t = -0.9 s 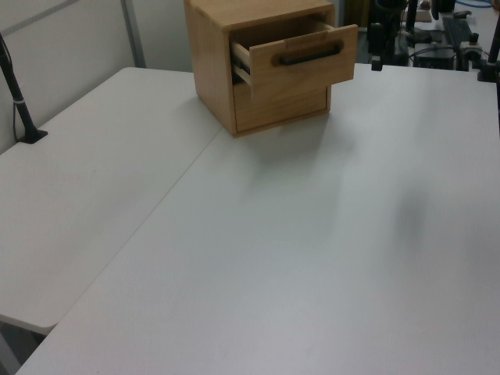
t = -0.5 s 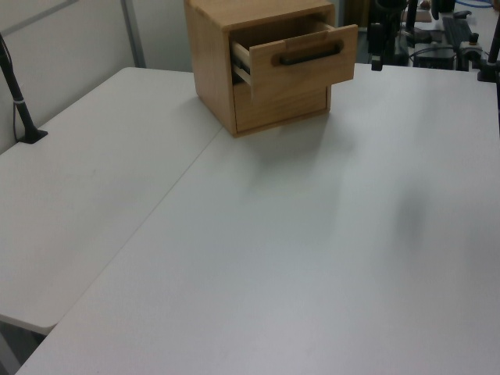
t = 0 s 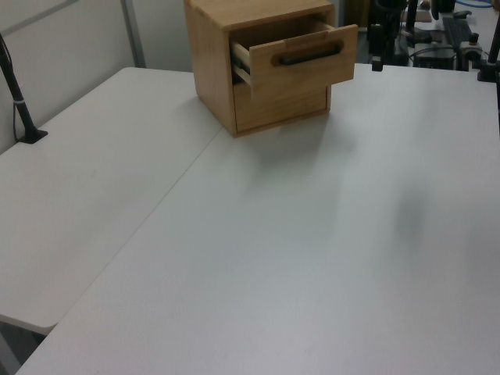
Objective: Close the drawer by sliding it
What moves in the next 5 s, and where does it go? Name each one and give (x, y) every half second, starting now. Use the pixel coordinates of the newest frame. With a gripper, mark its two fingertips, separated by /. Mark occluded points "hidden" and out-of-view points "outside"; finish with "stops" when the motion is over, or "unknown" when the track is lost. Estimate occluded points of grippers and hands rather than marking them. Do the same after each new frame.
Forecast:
wooden drawer with black handle: (292, 52) (292, 52) (292, 52) (292, 52) (292, 52) (291, 51) (280, 44) (270, 37) stops
gripper: (388, 57)/(377, 71) (384, 67)/(382, 69) (373, 77)/(372, 77) (337, 82)/(336, 82) (315, 82)/(314, 82) (306, 77)/(306, 77) (302, 62)/(302, 62) (297, 51)/(297, 51) (296, 50)/(296, 50) (290, 55)/(290, 55) (307, 87)/(307, 87)

